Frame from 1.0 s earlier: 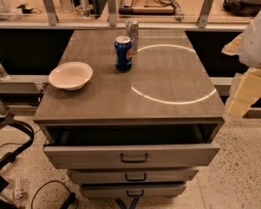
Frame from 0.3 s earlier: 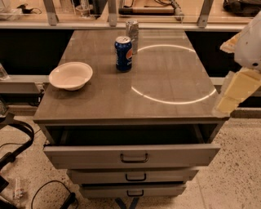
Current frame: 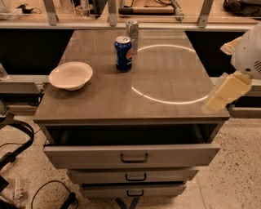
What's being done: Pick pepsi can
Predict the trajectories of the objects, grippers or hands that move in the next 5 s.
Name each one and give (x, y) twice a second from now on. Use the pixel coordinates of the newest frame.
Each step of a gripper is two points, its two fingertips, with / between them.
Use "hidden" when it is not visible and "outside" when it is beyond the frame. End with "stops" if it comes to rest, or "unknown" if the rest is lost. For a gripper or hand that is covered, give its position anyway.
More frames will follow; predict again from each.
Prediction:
robot gripper: (206, 110)/(221, 49) (188, 100)/(213, 49) (170, 82)/(201, 41) (160, 75)/(194, 36) (149, 68)/(181, 34) (134, 60)/(165, 32) (124, 57)/(155, 33) (118, 58)/(145, 38) (115, 56)/(136, 42) (118, 52)/(130, 43) (116, 53)/(128, 43)

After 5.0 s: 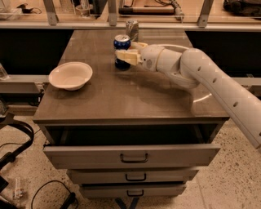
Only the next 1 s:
blue Pepsi can: (122, 53) (122, 50) (123, 39)
robot gripper: (116, 53)/(128, 43) (115, 50)/(128, 39) (117, 40)/(130, 28)

